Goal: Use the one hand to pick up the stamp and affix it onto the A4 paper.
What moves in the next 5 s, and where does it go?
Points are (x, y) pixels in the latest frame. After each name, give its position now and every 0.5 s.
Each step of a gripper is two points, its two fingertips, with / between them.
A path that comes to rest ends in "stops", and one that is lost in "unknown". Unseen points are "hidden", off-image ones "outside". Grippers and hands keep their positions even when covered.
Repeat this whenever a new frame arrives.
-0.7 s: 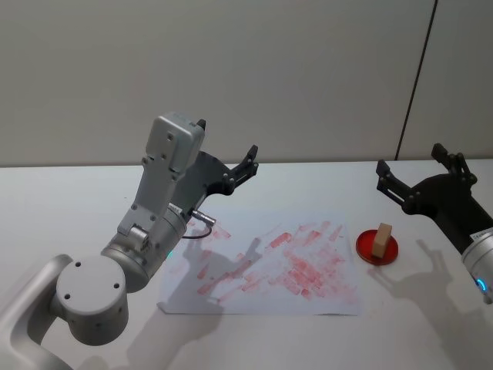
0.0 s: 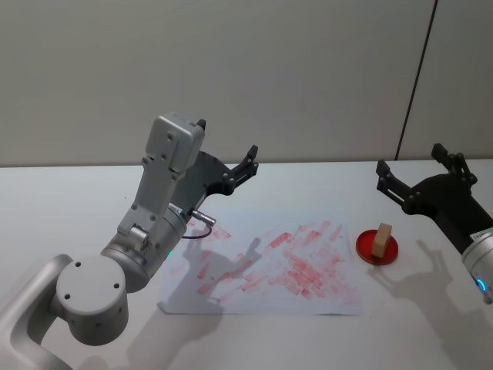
wooden block stamp: (381, 240) (381, 240) (381, 240) (381, 240) (381, 240) (381, 240) (381, 240) (380, 240) (377, 240) (372, 229) (365, 210)
robot's right gripper: (382, 165)/(434, 149) (383, 165)/(435, 149) (396, 192)/(448, 177) (391, 227)/(443, 214) (368, 245)/(417, 234) (361, 250)/(409, 240) (355, 243)/(402, 234) (357, 239)/(394, 232) (367, 237)/(382, 234) (369, 234)/(380, 232) (358, 206)/(369, 203)

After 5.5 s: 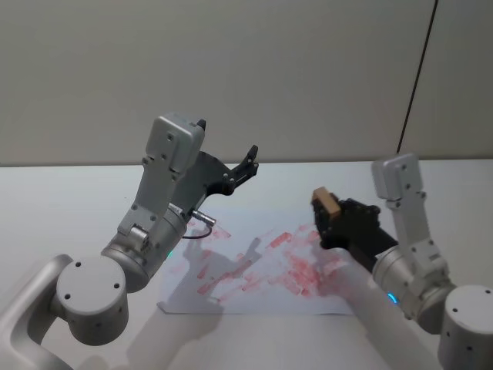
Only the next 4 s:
wooden block stamp: (327, 206) (312, 233) (298, 260) (299, 268) (323, 248) (348, 228) (372, 218) (379, 229) (375, 239)
robot's right gripper: (319, 203)/(329, 198) (284, 250)/(293, 244) (285, 280)/(293, 274) (280, 274)/(288, 268) (278, 209)/(288, 204) (323, 203)/(333, 198) (367, 217)/(377, 213) (373, 226)/(383, 222) (365, 241)/(384, 232)

